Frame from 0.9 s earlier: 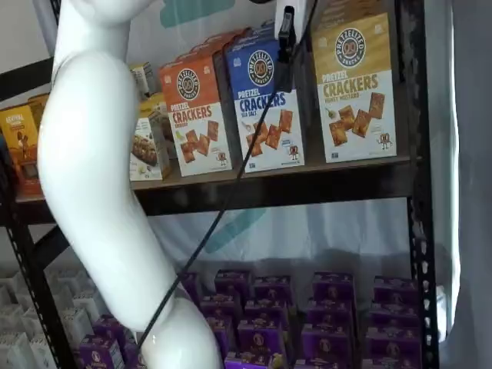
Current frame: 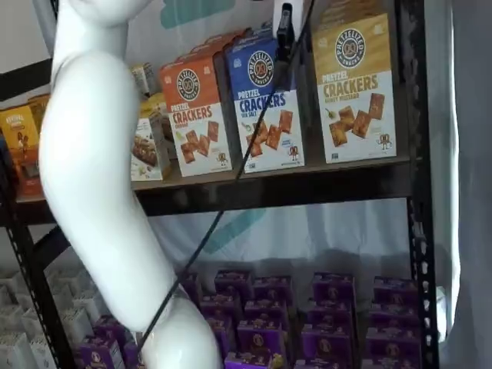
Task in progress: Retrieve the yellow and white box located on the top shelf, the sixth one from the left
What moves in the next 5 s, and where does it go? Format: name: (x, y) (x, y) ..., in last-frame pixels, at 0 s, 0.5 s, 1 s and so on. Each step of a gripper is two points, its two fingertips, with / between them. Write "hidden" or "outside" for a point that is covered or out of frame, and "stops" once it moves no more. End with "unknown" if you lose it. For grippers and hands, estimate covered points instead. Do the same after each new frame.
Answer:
gripper: (282, 85)/(291, 66) (284, 70)/(295, 44) (291, 58)/(301, 29) (295, 48)/(306, 17) (303, 47)/(313, 15) (312, 50)/(320, 19) (315, 51)/(323, 22) (321, 45)/(327, 15) (324, 51)/(330, 21) (327, 48)/(331, 22) (328, 51)/(332, 26)

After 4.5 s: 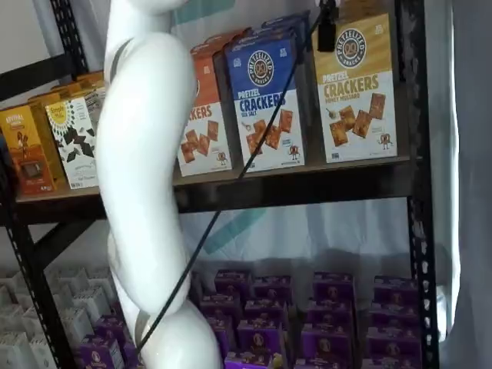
yellow and white pretzel cracker box: (355, 90) (355, 90) (355, 90) (355, 90) (355, 90) (355, 90) (355, 90) (351, 89) (349, 92) (346, 96) (338, 102)
gripper: (327, 48)/(331, 22) (328, 51)/(332, 26) (329, 54)/(332, 32) (330, 53)/(332, 32) (329, 52)/(332, 32) (329, 50)/(331, 33) (330, 48)/(332, 32) (327, 43)/(329, 27) (325, 42)/(328, 26) (321, 45)/(325, 29) (314, 47)/(318, 32)

